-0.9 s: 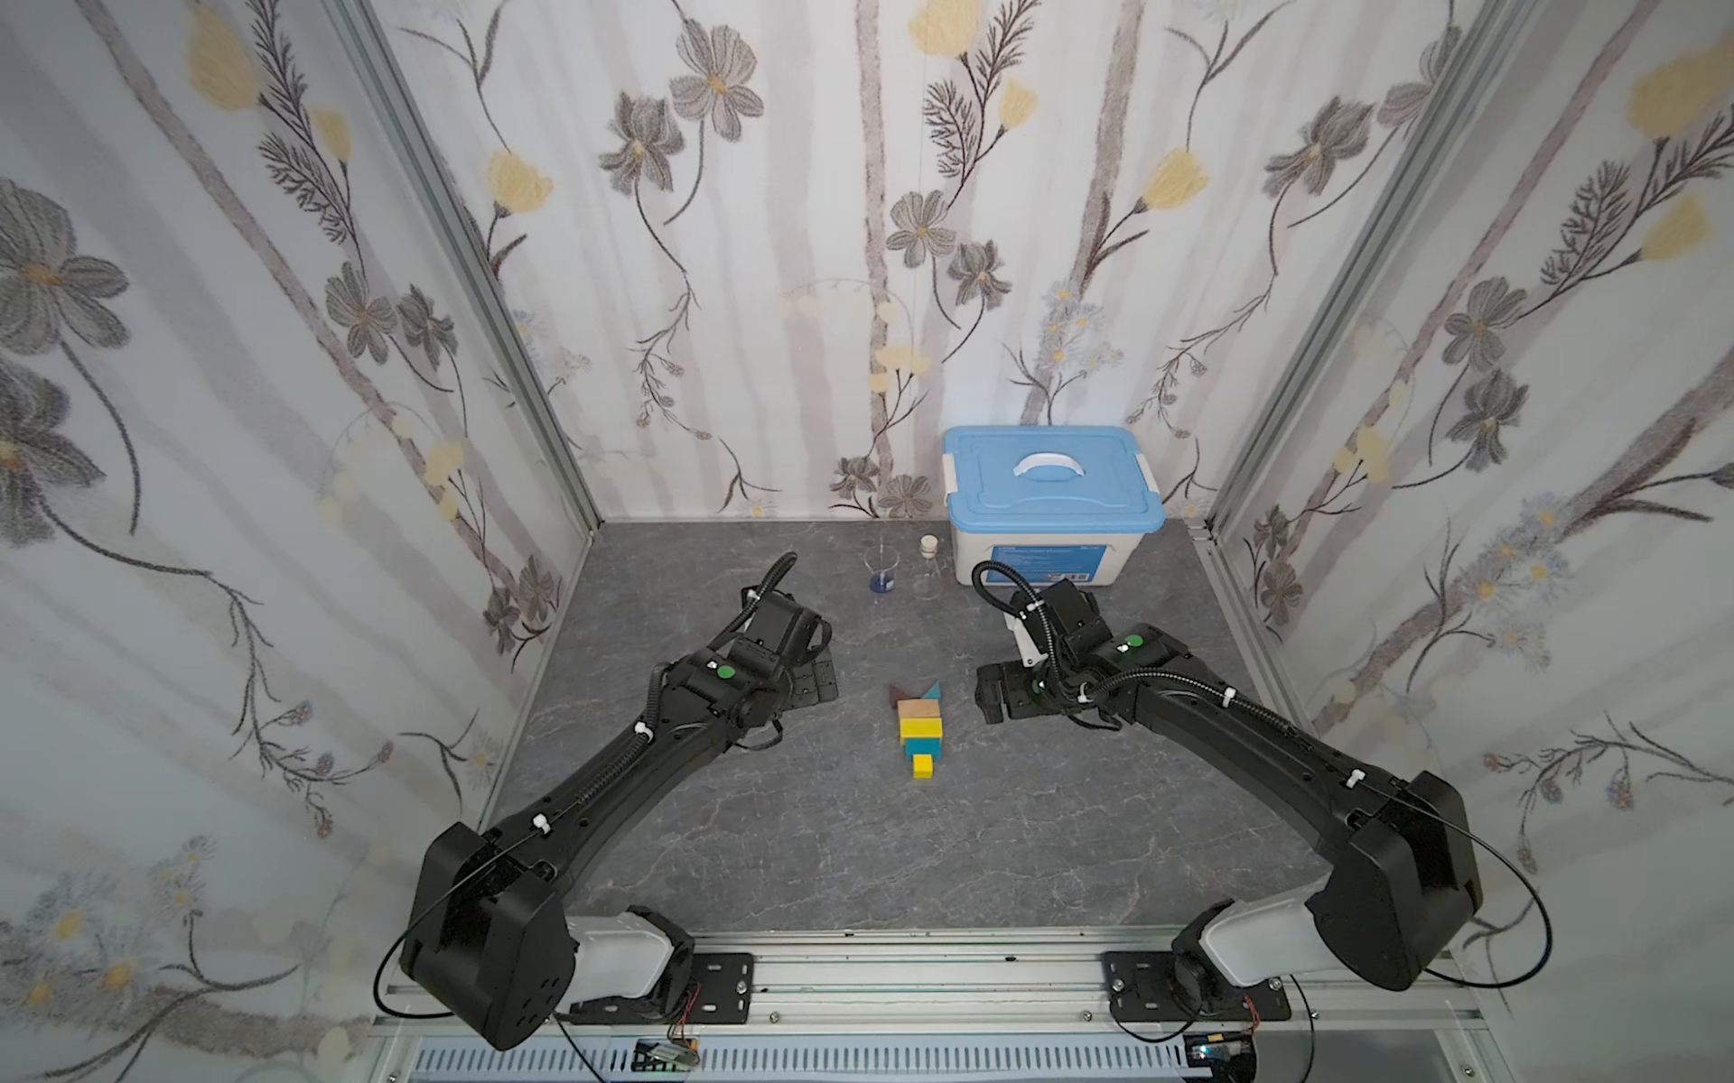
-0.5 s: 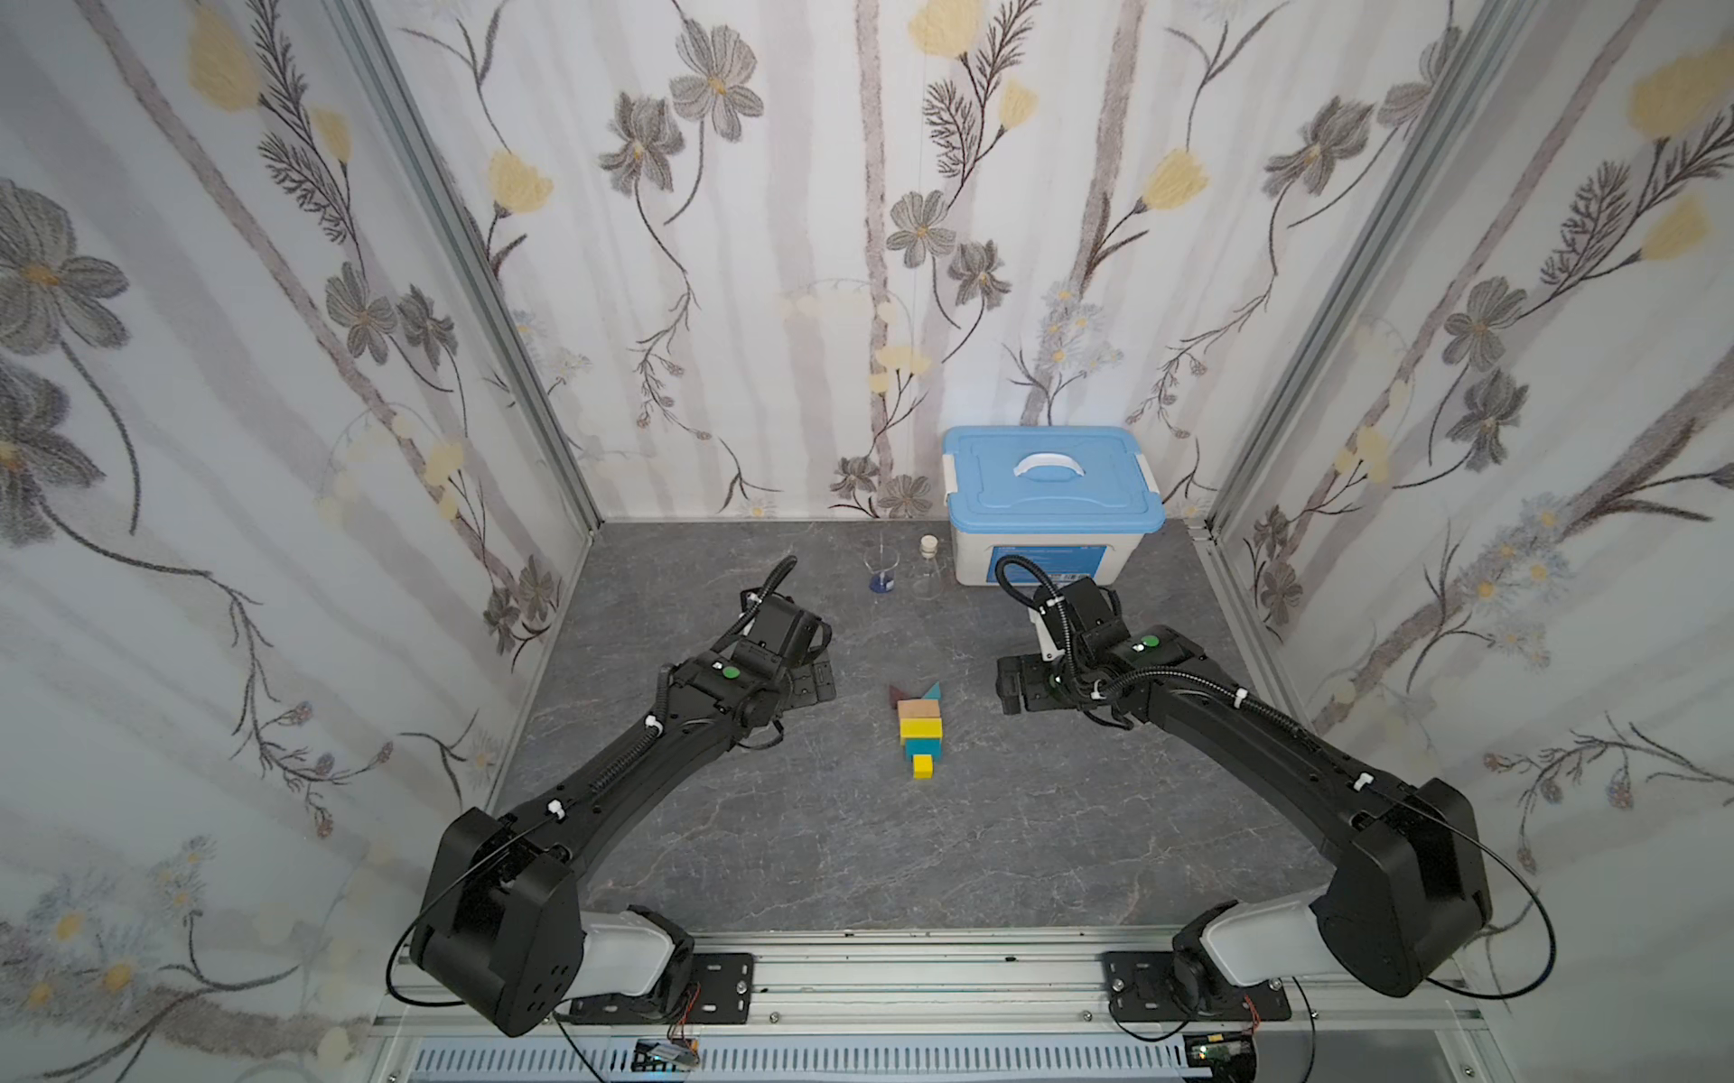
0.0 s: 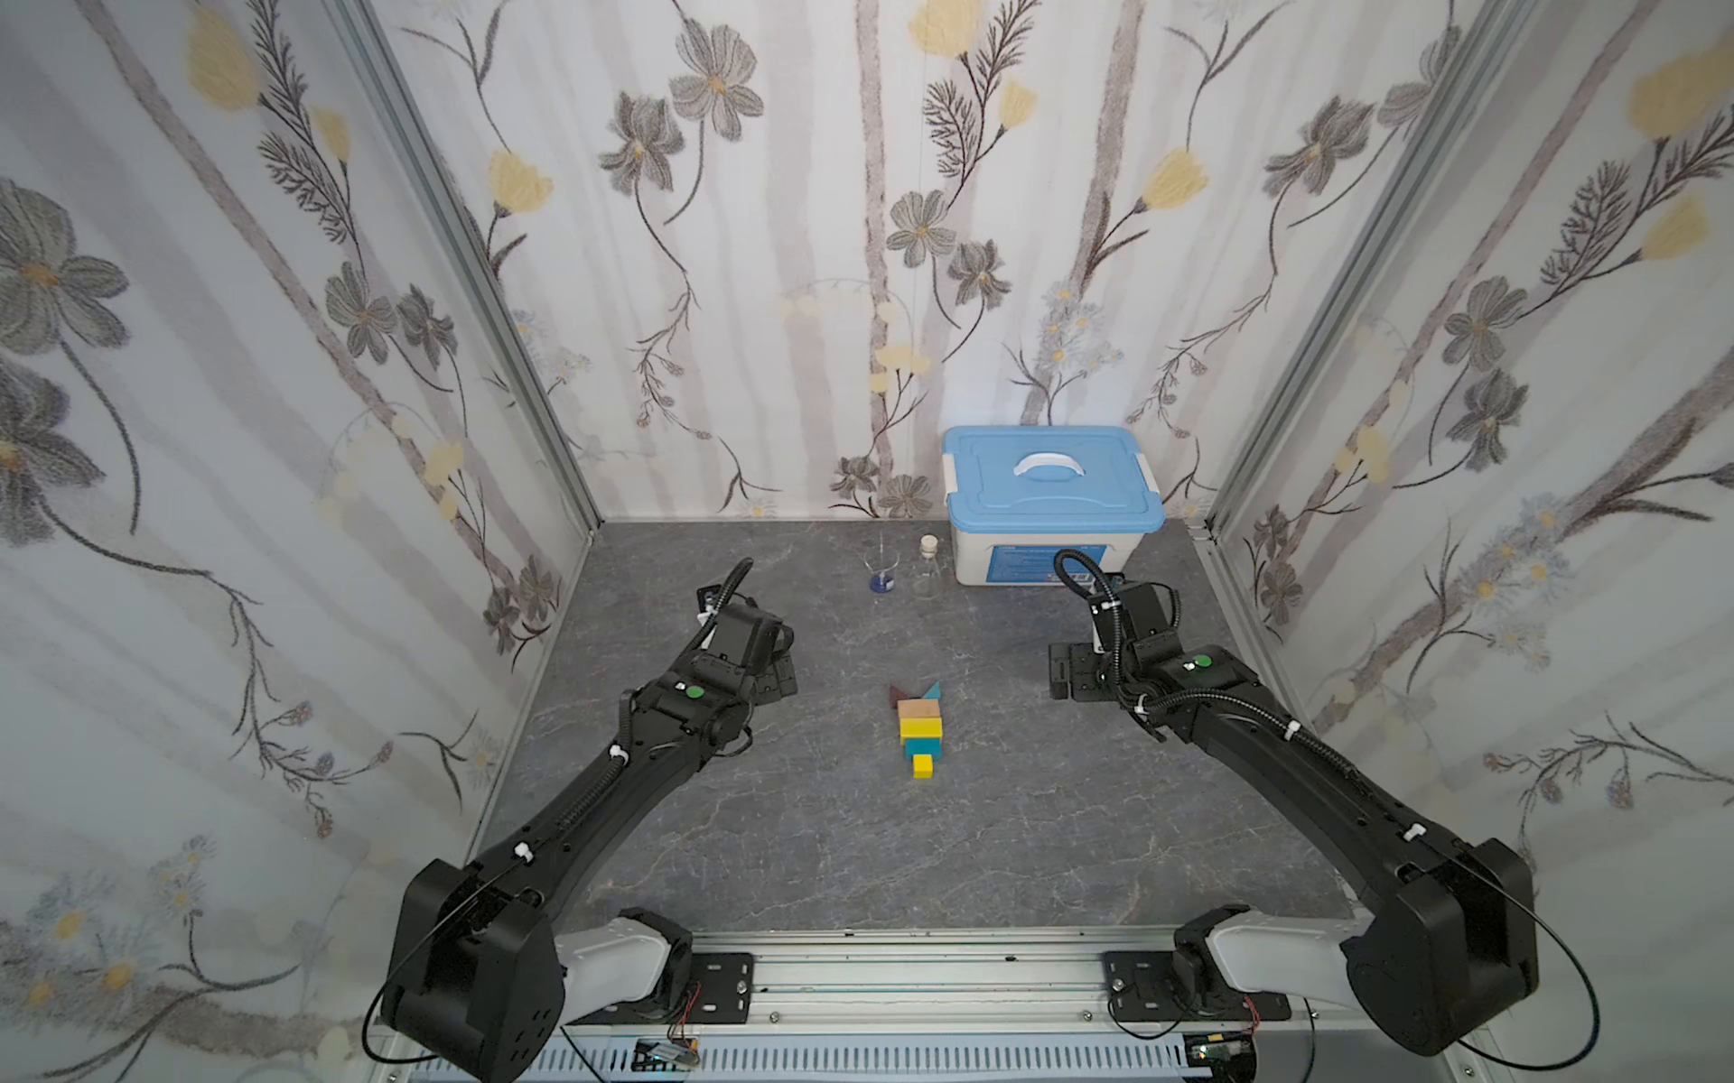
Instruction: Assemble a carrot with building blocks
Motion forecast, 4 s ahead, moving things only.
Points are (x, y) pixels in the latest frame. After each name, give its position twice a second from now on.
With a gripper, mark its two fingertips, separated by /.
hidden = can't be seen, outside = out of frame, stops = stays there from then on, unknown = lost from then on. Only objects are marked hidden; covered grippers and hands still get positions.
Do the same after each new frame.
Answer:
left gripper: (794, 690)/(786, 655) (737, 696)/(704, 666) (702, 701)/(677, 663) (706, 699)/(683, 662) (709, 692)/(687, 656) (722, 695)/(704, 658) (733, 706)/(722, 666) stops
right gripper: (1051, 650)/(1054, 696) (1122, 680)/(1116, 723) (1114, 666)/(1108, 709) (1098, 673)/(1094, 716) stops

